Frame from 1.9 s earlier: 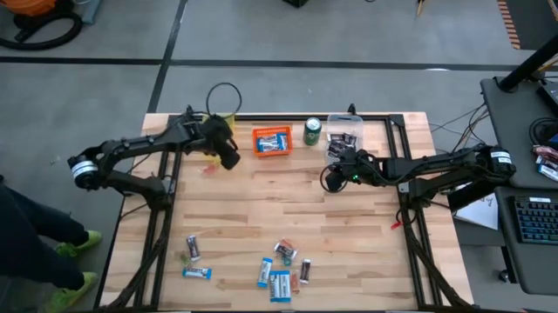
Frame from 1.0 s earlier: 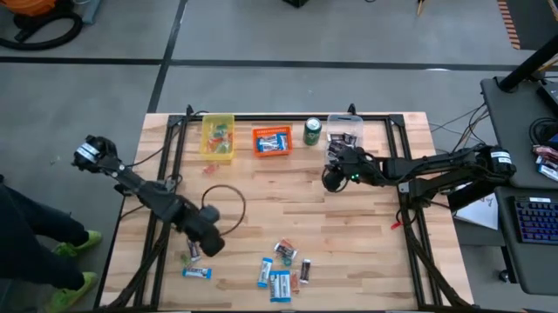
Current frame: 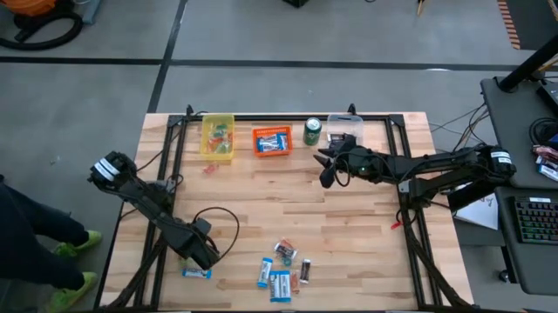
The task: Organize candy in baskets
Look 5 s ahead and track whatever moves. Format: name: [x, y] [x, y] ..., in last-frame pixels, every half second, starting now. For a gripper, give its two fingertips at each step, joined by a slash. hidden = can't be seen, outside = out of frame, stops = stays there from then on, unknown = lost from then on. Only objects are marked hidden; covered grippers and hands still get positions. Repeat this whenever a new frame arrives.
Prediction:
brown and silver chocolate bar: hidden hidden hidden [288, 183] [299, 185] [307, 183] [311, 179] [329, 159] [338, 147] stops
robot's left gripper: [189, 248]/[194, 251] [214, 244]/[214, 244] [268, 214]/[268, 214] [289, 187]/[289, 187] [301, 188]/[301, 189] [306, 186]/[306, 186] [305, 185]/[307, 189] [299, 184]/[301, 193] [292, 185]/[294, 194] [285, 187]/[288, 196] [221, 164]/[227, 170]
robot's right gripper: [314, 155]/[317, 151] [314, 156]/[317, 151] [307, 169]/[309, 165] [305, 183]/[306, 177] [305, 185]/[308, 175] [305, 185]/[307, 176] [306, 181]/[306, 181] [321, 157]/[321, 156] [347, 143]/[349, 142] [344, 143]/[350, 141] [340, 144]/[347, 142]

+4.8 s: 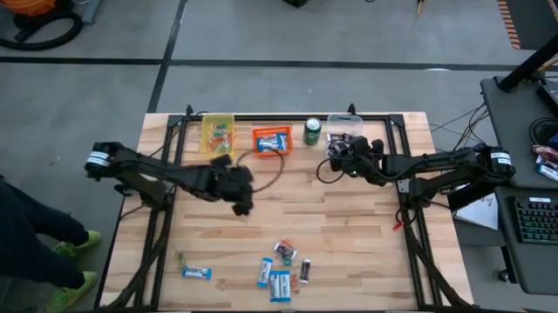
robot's left gripper: [243, 175]/[246, 183] [218, 172]/[222, 176] [209, 169]/[214, 175] [205, 170]/[210, 177] [205, 170]/[209, 175] [207, 174]/[208, 175] [219, 178]/[219, 178] [217, 137]/[217, 137] [219, 133]/[219, 133] [219, 126]/[219, 126] [223, 127]/[225, 131]
robot's right gripper: [341, 144]/[348, 142] [340, 145]/[347, 142] [339, 146]/[346, 143] [339, 146]/[346, 143] [338, 147]/[345, 144] [337, 148]/[344, 145] [337, 148]/[344, 145] [337, 148]/[344, 145] [337, 148]/[344, 145] [335, 150]/[342, 147] [326, 164]/[331, 160]

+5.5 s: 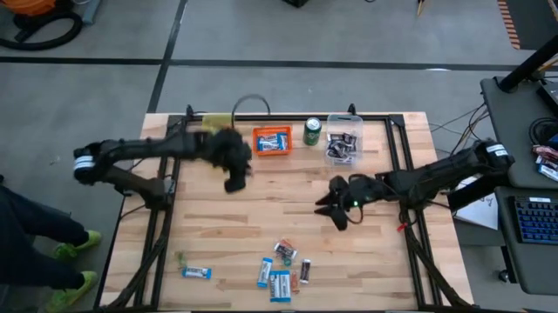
brown and silver chocolate bar: [285, 250] [285, 250] [285, 250] [285, 250] [285, 250] [285, 250] [287, 245] hidden [345, 138] hidden hidden
robot's left gripper: [251, 170]/[251, 174] [249, 210]/[248, 215] [243, 226]/[242, 232] [236, 241]/[234, 246] [235, 241]/[233, 246] [235, 241]/[233, 246] [235, 241]/[234, 247] [236, 242]/[234, 247] [238, 238]/[236, 243] [239, 234]/[238, 240] [232, 238]/[231, 245]
robot's right gripper: [314, 211]/[315, 204] [311, 227]/[312, 220] [291, 254]/[293, 245] [287, 262]/[289, 253] [288, 257]/[291, 246] [287, 257]/[290, 247] [288, 252]/[288, 252] [311, 184]/[311, 184] [352, 129]/[352, 129] [349, 129]/[351, 128] [340, 134]/[347, 130]

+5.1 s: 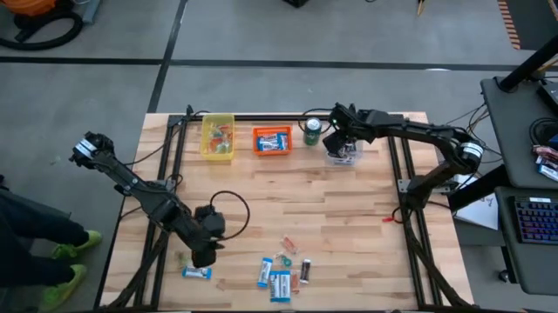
blue wrapped candy bar: [197, 272] [197, 272] hidden hidden hidden [211, 259] [220, 252] [243, 211] [262, 157] [267, 138] [269, 139]
robot's left gripper: [223, 240]/[223, 248] [196, 261]/[195, 269] [195, 270]/[193, 279] [205, 257]/[205, 264] [209, 255]/[208, 266] [208, 255]/[208, 263] [212, 257]/[212, 258] [239, 214]/[239, 215] [264, 153]/[264, 154] [264, 134]/[264, 134] [263, 133]/[264, 137]
robot's right gripper: [338, 136]/[344, 132] [329, 145]/[335, 140] [327, 146]/[333, 141] [327, 147]/[333, 141] [325, 149]/[331, 144] stops

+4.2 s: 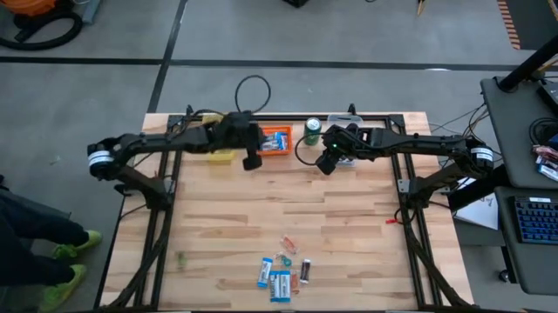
robot's left gripper: [268, 140]/[268, 140] [263, 135]/[263, 135] [263, 134]/[264, 139] [260, 167]/[262, 173] [251, 226]/[252, 232] [203, 249]/[208, 254] [182, 255]/[187, 259] [182, 253]/[185, 255] [188, 256]/[188, 256] [228, 227]/[228, 227] [229, 170]/[229, 170]
robot's right gripper: [324, 151]/[330, 145] [324, 151]/[329, 145] [324, 151]/[329, 145] [324, 151]/[329, 145] [322, 157]/[327, 151] [320, 162]/[325, 155] [319, 161]/[323, 155] [319, 162]/[323, 155] [318, 163]/[323, 157] [315, 181]/[318, 174] [322, 216]/[323, 208]

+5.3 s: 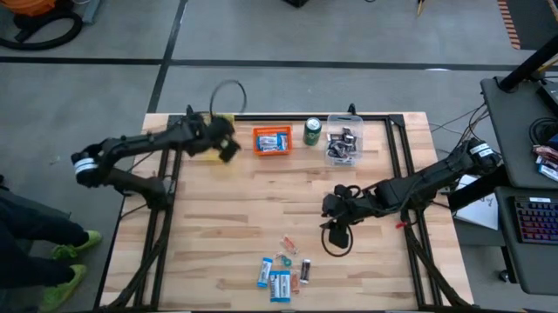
brown and silver chocolate bar: [305, 271] [305, 271] [305, 271] [305, 271] [305, 271] [305, 271] [303, 270] [303, 268] [316, 197] hidden hidden
robot's left gripper: [218, 135]/[218, 135] [217, 126]/[217, 126] [215, 135]/[219, 138] [240, 167]/[242, 171] [252, 204]/[253, 209] [259, 209]/[259, 215] [260, 211]/[260, 217] stops
robot's right gripper: [321, 226]/[322, 217] [320, 224]/[322, 216] [315, 222]/[317, 214] [303, 230]/[304, 222] [305, 260]/[302, 251] [308, 273]/[304, 264] [304, 274]/[301, 267] [302, 269]/[302, 269] [314, 196]/[314, 196] [343, 136]/[343, 136] [342, 136]/[347, 133]

